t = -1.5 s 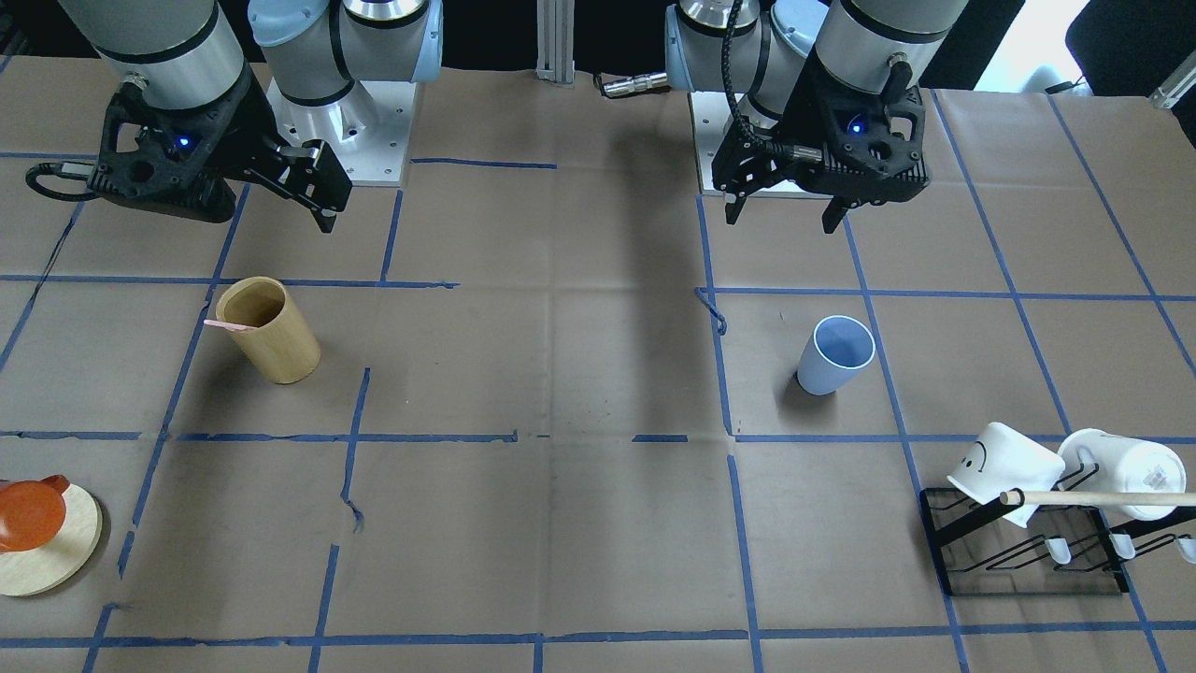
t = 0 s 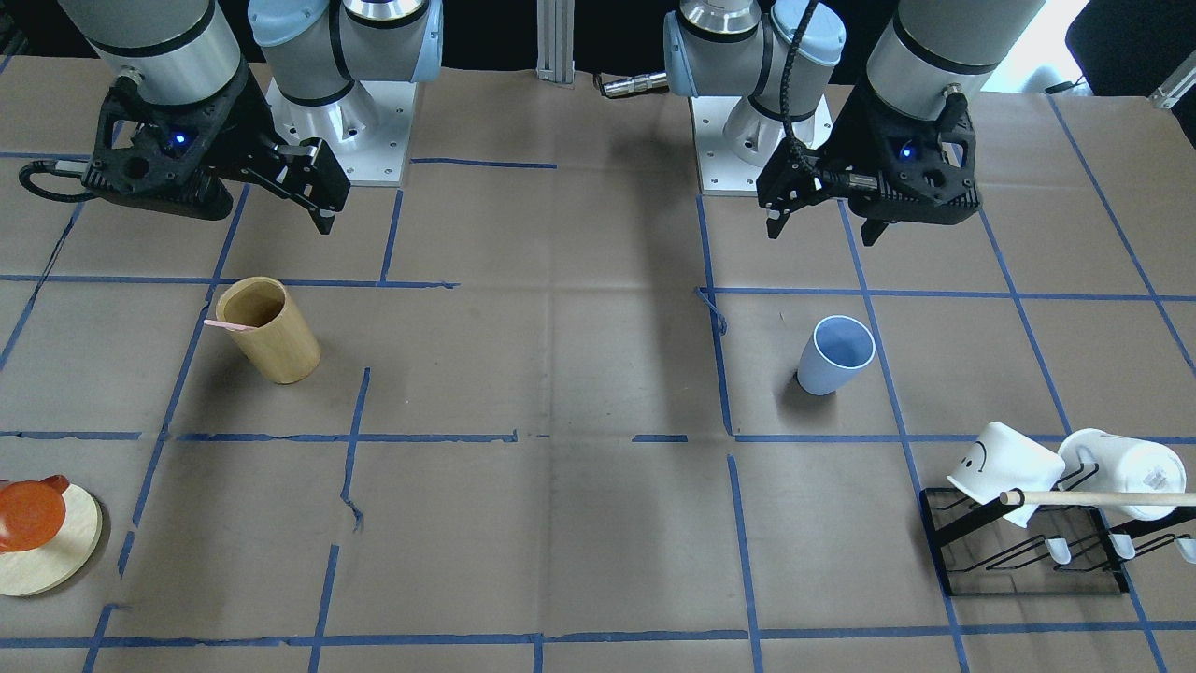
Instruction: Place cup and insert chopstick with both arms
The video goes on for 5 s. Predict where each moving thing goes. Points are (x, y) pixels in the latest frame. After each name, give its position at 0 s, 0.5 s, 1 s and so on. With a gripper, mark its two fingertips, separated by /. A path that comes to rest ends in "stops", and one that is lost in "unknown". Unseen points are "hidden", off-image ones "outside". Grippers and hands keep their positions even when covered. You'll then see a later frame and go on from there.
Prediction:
light blue cup: (835, 355) (835, 355) (835, 355) (835, 355) (820, 358) (775, 367) (706, 379) (624, 391) (567, 403) (557, 413) (550, 414)
pink chopstick: (252, 335) (252, 335) (252, 335) (252, 335) (252, 335) (252, 335) (234, 311) (207, 276) (189, 246) (191, 228) (224, 249)
robot's left gripper: (869, 248)/(785, 240) (858, 289)/(783, 281) (849, 332)/(780, 325) (828, 347)/(776, 340) (809, 343)/(795, 341) (776, 343)/(773, 343) (648, 373)/(645, 374) (553, 384)/(550, 384) (535, 386)/(531, 386) (540, 394)/(511, 395) (590, 371)/(513, 366)
robot's right gripper: (323, 227)/(229, 210) (258, 239)/(162, 224) (178, 265)/(83, 253) (234, 319)/(148, 310) (258, 332)/(178, 324) (237, 325)/(204, 322) (221, 317)/(216, 316) (181, 285)/(175, 284) (135, 212)/(128, 212) (142, 203)/(135, 203) (168, 218)/(161, 217)

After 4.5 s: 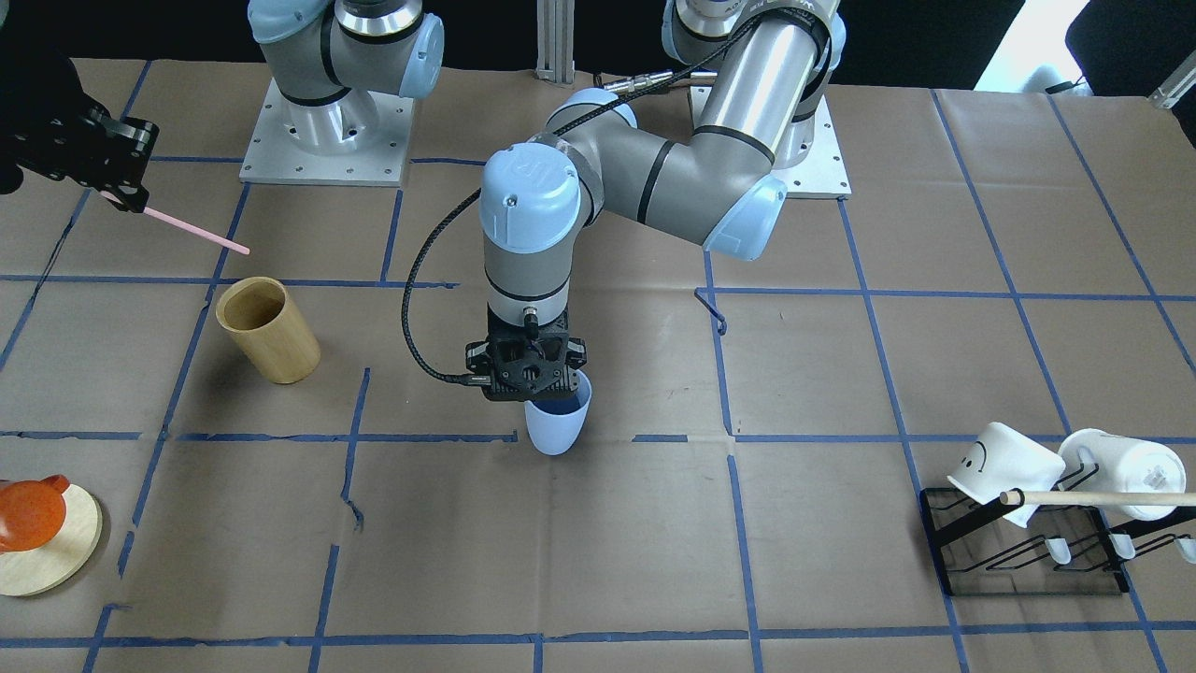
pink chopstick: (191, 228) (224, 249) (286, 276) (405, 313) (523, 350) (538, 372) (536, 397) (533, 422) stops
robot's left gripper: (540, 394)/(511, 395) (590, 371)/(513, 366) (718, 277)/(632, 267) (827, 226)/(737, 217) (839, 222)/(749, 213) (847, 215)/(758, 211) stops
robot's right gripper: (142, 203)/(135, 203) (168, 218)/(161, 217) (247, 261)/(241, 260) (396, 295)/(389, 293) (502, 332)/(496, 330) (531, 361)/(525, 359) (531, 389)/(525, 388) (539, 411)/(524, 406) (539, 418)/(468, 400) (416, 343)/(318, 327) (327, 252)/(234, 239)

